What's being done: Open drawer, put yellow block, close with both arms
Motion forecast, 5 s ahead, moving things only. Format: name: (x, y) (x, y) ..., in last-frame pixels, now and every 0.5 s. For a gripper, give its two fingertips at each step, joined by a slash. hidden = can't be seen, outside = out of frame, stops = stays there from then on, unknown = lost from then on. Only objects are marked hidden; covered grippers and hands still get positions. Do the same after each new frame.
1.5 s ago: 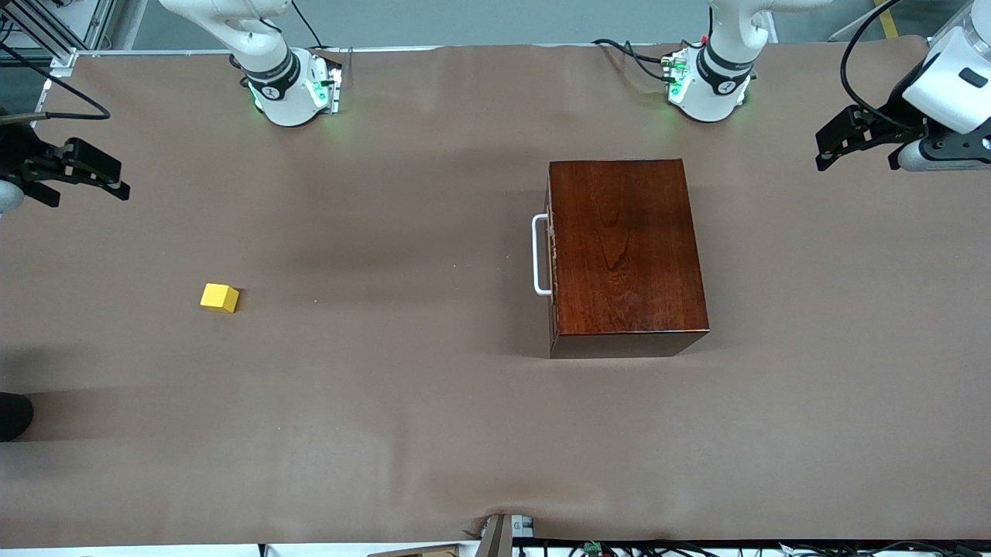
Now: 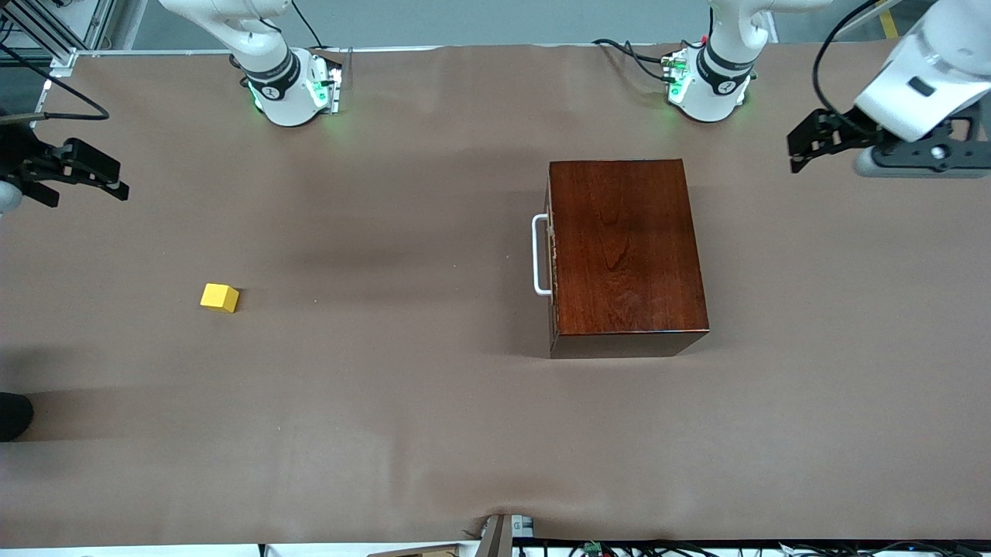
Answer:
wooden drawer with white handle: (613, 257) (613, 257) (613, 257) (613, 257) (613, 257) (613, 257) (611, 257) (603, 257) (574, 257) (556, 257) (553, 257)
robot's left gripper: (795, 168)/(863, 170) (703, 188)/(767, 194) (611, 205)/(669, 212) (527, 226)/(579, 228) (491, 238)/(537, 235) (496, 246)/(538, 242) (496, 250)/(537, 244) (488, 261)/(528, 249) (457, 260)/(499, 250) (435, 259)/(477, 249) (432, 260)/(474, 249)
robot's right gripper: (60, 201)/(125, 194) (60, 201)/(124, 195) (60, 201)/(124, 195) (60, 201)/(124, 195) (60, 201)/(124, 195) (60, 201)/(124, 195) (60, 201)/(124, 195) (60, 201)/(124, 195) (60, 201)/(124, 195) (53, 204)/(117, 199) (50, 224)/(113, 220)

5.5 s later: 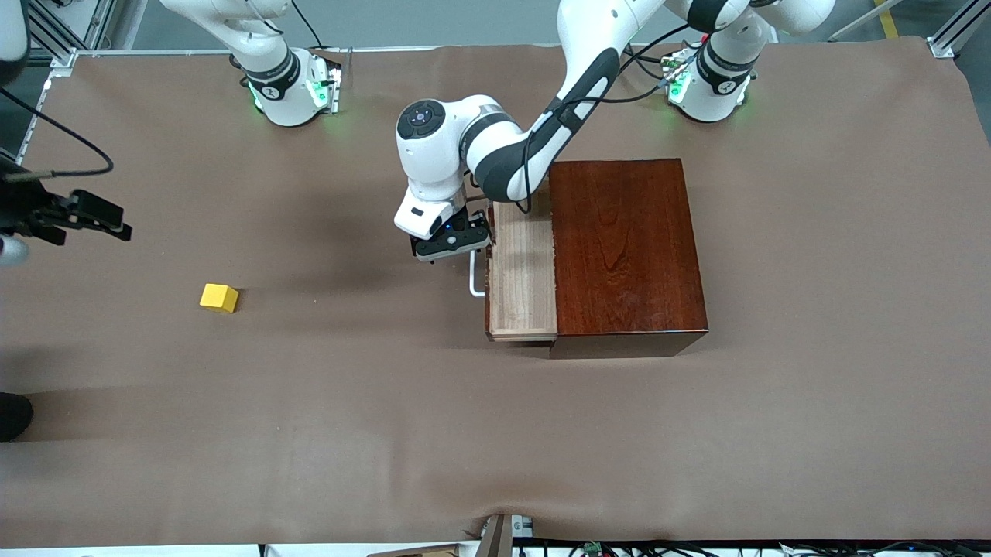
yellow block: (220, 297) (220, 297) (220, 297) (220, 297) (220, 297) (220, 297) (221, 298) (222, 298) (223, 299) (216, 292) (239, 279)
robot's left gripper: (432, 260)/(474, 249) (432, 259)/(474, 249) (434, 253)/(477, 244) (436, 246)/(481, 239) (486, 238)/(540, 229) (593, 218)/(652, 199) (710, 200)/(779, 185) (809, 168)/(882, 156) (821, 163)/(892, 154) (804, 153)/(872, 149) (804, 158)/(872, 155)
robot's right gripper: (66, 239)/(127, 234) (93, 258)/(149, 255) (122, 283)/(173, 281) (150, 301)/(196, 300) (174, 306)/(216, 307) (181, 301)/(220, 303) (191, 299)/(227, 302) (201, 301)/(224, 303) (202, 301)/(223, 303) (191, 297)/(213, 298) (189, 290)/(212, 294)

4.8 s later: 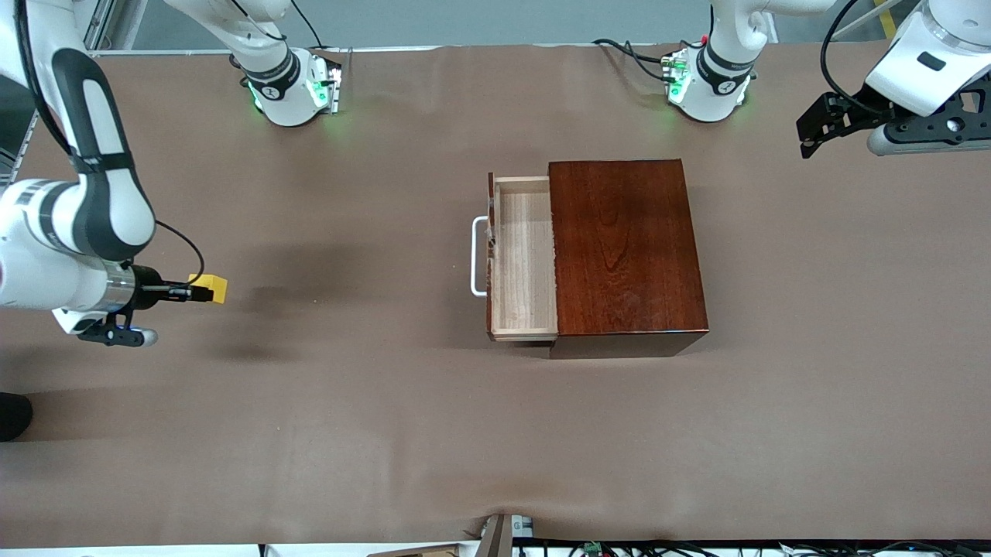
yellow block: (209, 288) (278, 268) (348, 248) (418, 229) (484, 225) (515, 231) (523, 236) stops
robot's left gripper: (806, 154)/(875, 151) (806, 161)/(875, 158) (803, 176)/(872, 172) (810, 185)/(878, 180) (808, 183)/(876, 179) (809, 179)/(876, 175) (808, 182)/(875, 177) (808, 182)/(875, 178) (802, 183)/(869, 179) (734, 178)/(799, 176) (613, 193)/(670, 183)
robot's right gripper: (186, 292)/(209, 295) (210, 285)/(233, 292) (306, 257)/(328, 272) (402, 216)/(421, 237) (477, 217)/(487, 241) (513, 210)/(521, 235) (512, 224)/(518, 248) (514, 231)/(520, 255) (508, 222)/(518, 265) (456, 241)/(469, 288) (332, 253)/(357, 300)

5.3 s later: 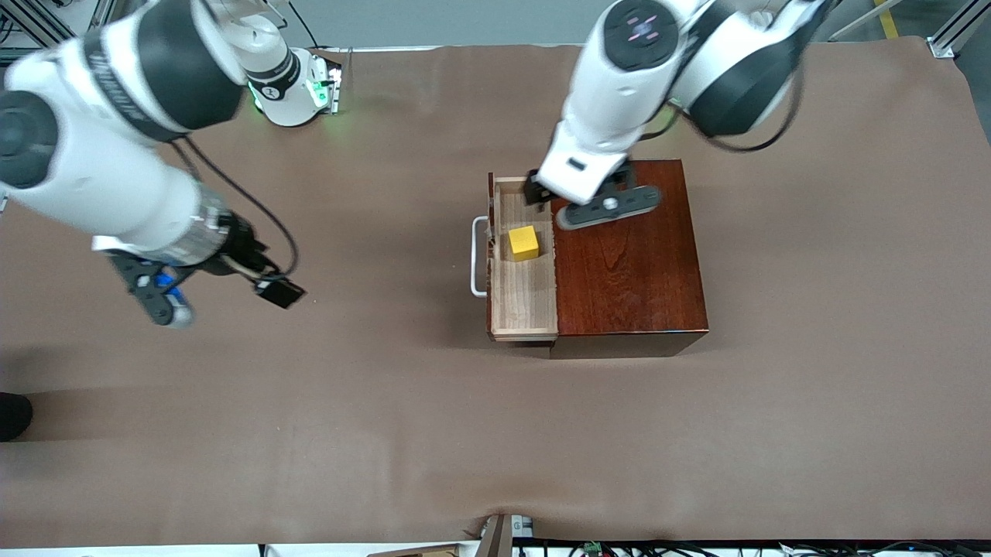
wooden drawer with white handle: (554, 257) (554, 257) (554, 257) (554, 257) (557, 257) (576, 257) (594, 257) (609, 257) stops
robot's left gripper: (543, 206)/(597, 194) (459, 244)/(503, 223) (409, 262)/(443, 237) (427, 274)/(454, 245) (442, 274)/(468, 242) (464, 274)/(487, 240) (482, 273)/(501, 236) (512, 270)/(529, 232) (518, 270)/(533, 231) (504, 267)/(526, 230) (527, 257)/(564, 221)
robot's right gripper: (268, 253)/(302, 295) (184, 241)/(233, 268) (106, 218)/(163, 227) (110, 199)/(171, 191) (98, 204)/(161, 192) (94, 204)/(157, 193) (97, 195)/(161, 184) stops

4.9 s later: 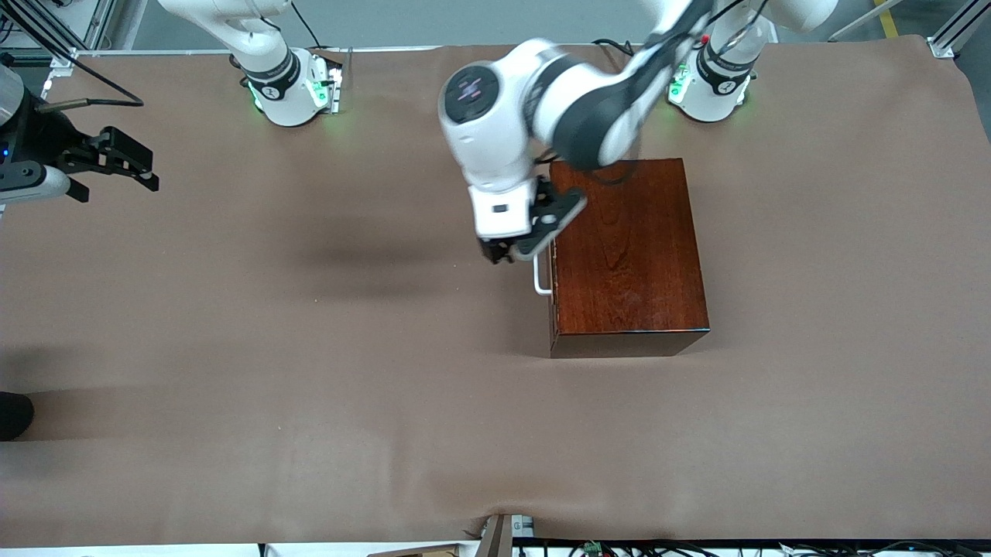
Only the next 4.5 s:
robot's left gripper: (511, 259)/(546, 223) (612, 253)/(659, 217) (726, 239)/(784, 211) (795, 218)/(860, 199) (826, 184)/(895, 176) (823, 181)/(893, 180) (825, 180)/(897, 182) (821, 184)/(892, 185) stops

